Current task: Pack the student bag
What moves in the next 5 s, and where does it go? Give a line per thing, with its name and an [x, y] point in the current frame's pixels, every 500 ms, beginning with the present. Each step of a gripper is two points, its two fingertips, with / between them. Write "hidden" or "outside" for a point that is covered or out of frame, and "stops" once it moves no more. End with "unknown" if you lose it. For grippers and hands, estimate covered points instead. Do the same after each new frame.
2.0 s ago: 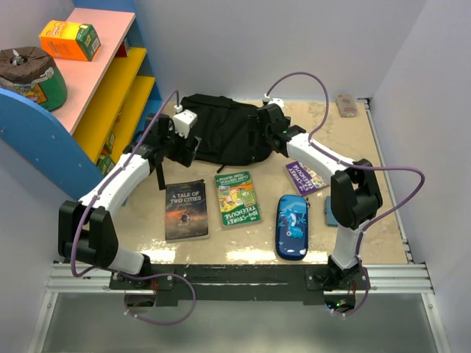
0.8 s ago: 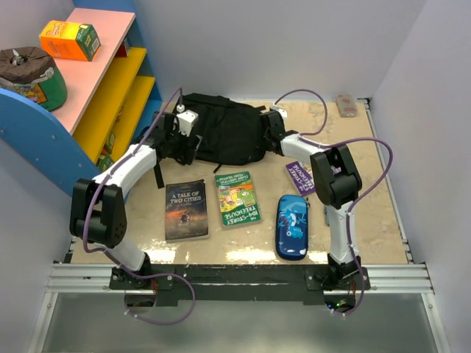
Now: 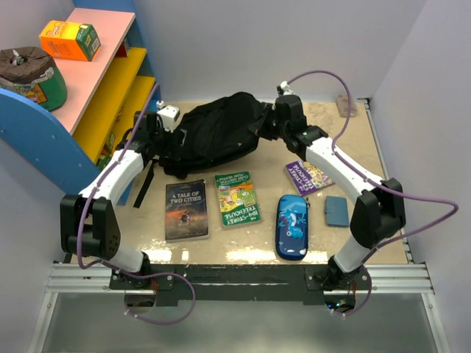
black backpack: [210, 135] [216, 151] [221, 167] [222, 170] [222, 173] [219, 181] [220, 185] [220, 185] [222, 186] stops
robot's left gripper: [158, 142]/[181, 151] [156, 141]/[179, 150] [159, 153]/[181, 162] [180, 164]/[185, 165] [183, 155]/[183, 155] [170, 185]/[177, 189] [169, 142]/[186, 155] [182, 144]/[196, 158] [182, 146]/[194, 159] [200, 155]/[207, 170] [206, 153]/[210, 168]
robot's right gripper: [250, 128]/[250, 128] [259, 153]/[259, 153] [266, 199]/[280, 202] [268, 197]/[273, 198] [271, 193]/[271, 193] [271, 188]/[277, 189] [260, 164]/[277, 165] [203, 187]/[219, 182] [222, 185]/[222, 185] [221, 192]/[221, 192] [222, 194]/[222, 194]

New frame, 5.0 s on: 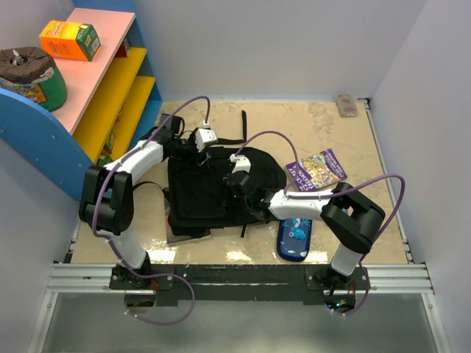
robot's left gripper: [205, 152]/[210, 168] [208, 161]/[210, 169] [211, 168]/[211, 168] [207, 163]/[209, 175] [209, 169]/[210, 173] [210, 165]/[210, 165] [209, 174]/[209, 174] [211, 179]/[211, 179] [214, 193]/[214, 193] [213, 212]/[213, 212] [212, 214]/[211, 222]
robot's right gripper: [222, 194]/[222, 194] [222, 195]/[222, 195] [222, 194]/[222, 194] [223, 194]/[223, 194] [223, 194]/[223, 194] [224, 194]/[224, 194] [227, 174]/[242, 175] [219, 162]/[225, 163] [222, 158]/[230, 159] [222, 154]/[237, 156] [218, 168]/[237, 167]

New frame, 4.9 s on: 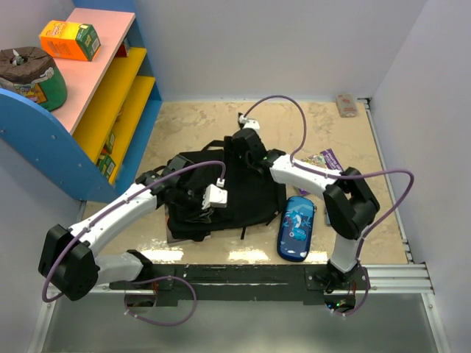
black backpack: [223, 190] [223, 190] [223, 190] [223, 190] [223, 190] [229, 191] [232, 191] stops
robot's left gripper: [212, 214]/[211, 221] [198, 183]/[201, 189] [187, 185]/[191, 189] [184, 182]/[189, 185] [184, 182]/[188, 185] [186, 180]/[190, 184] [213, 178]/[222, 187] [210, 178]/[225, 187] [216, 176]/[226, 181] [221, 175]/[221, 175] [216, 181]/[223, 185]
robot's right gripper: [223, 160]/[242, 160] [221, 182]/[236, 180] [218, 186]/[235, 182] [212, 187]/[229, 182] [218, 191]/[224, 189] [230, 188]/[230, 188] [234, 189]/[234, 189] [232, 191]/[232, 191] [230, 190]/[230, 190] [235, 189]/[235, 189] [237, 188]/[237, 188]

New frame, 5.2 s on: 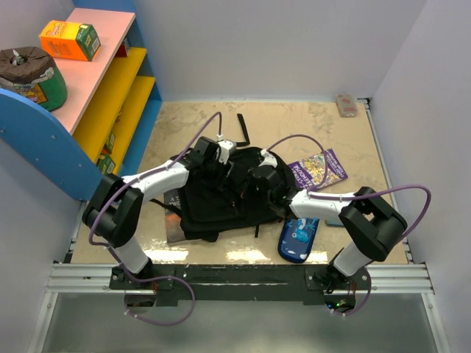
black backpack: [233, 191] [233, 191] [233, 191] [232, 191] [231, 192] [233, 187] [238, 179] [235, 177] [233, 173] stops
purple Treehouse book: [317, 171] [317, 171] [318, 171] [318, 171] [318, 171] [322, 173] [327, 174] stops
robot's left gripper: [216, 180]/[227, 186] [217, 173]/[235, 181] [226, 175]/[231, 178] [224, 175]/[224, 175] [218, 180]/[218, 180] [215, 179]/[215, 179] [236, 151]/[236, 151] [231, 148]/[231, 148] [229, 147]/[229, 147] [224, 140]/[224, 140] [225, 140]/[225, 140]
robot's right gripper: [237, 188]/[237, 188] [238, 189]/[238, 189] [239, 189]/[239, 189] [241, 186]/[241, 186] [241, 188]/[241, 188] [238, 190]/[239, 190] [244, 173]/[258, 176] [300, 182]/[323, 193] [317, 197]/[336, 204] [332, 199]/[344, 202] [333, 197]/[335, 198]

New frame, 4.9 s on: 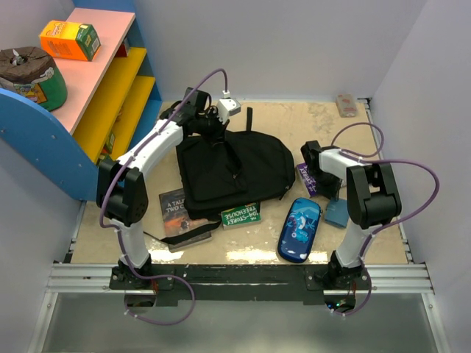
small teal wallet: [338, 213] [336, 213] [336, 213] [336, 214] [331, 203] [321, 177] [293, 162] [250, 153] [232, 153] [234, 159] [233, 162]
robot's right gripper: [332, 197]/[338, 199] [334, 195]/[334, 195] [322, 186]/[338, 194] [321, 203]/[336, 211] [330, 209]/[333, 210] [334, 199]/[334, 199] [271, 143]/[271, 143] [234, 146]/[234, 146] [236, 155]/[236, 155] [240, 165]/[240, 165] [238, 161]/[238, 161]

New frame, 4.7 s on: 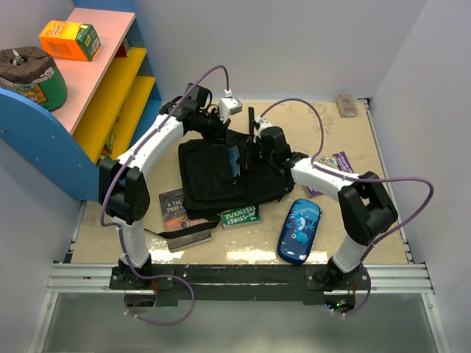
robot's left gripper: [227, 143]/[227, 143] [231, 144]/[231, 144] [229, 150]/[229, 150] [227, 154]/[227, 154] [226, 159]/[226, 159] [231, 188]/[232, 192] [229, 191]/[230, 196] [228, 185]/[228, 185] [228, 186]/[229, 190] [228, 187]/[228, 187] [228, 180]/[228, 180]
robot's right gripper: [239, 162]/[239, 162] [240, 163]/[240, 163] [233, 168]/[233, 168] [224, 176]/[232, 176] [249, 170]/[258, 171] [244, 192]/[257, 191] [246, 190]/[258, 190] [248, 193]/[258, 193] [248, 193]/[258, 193] [249, 193]/[257, 193] [250, 187]/[259, 187]

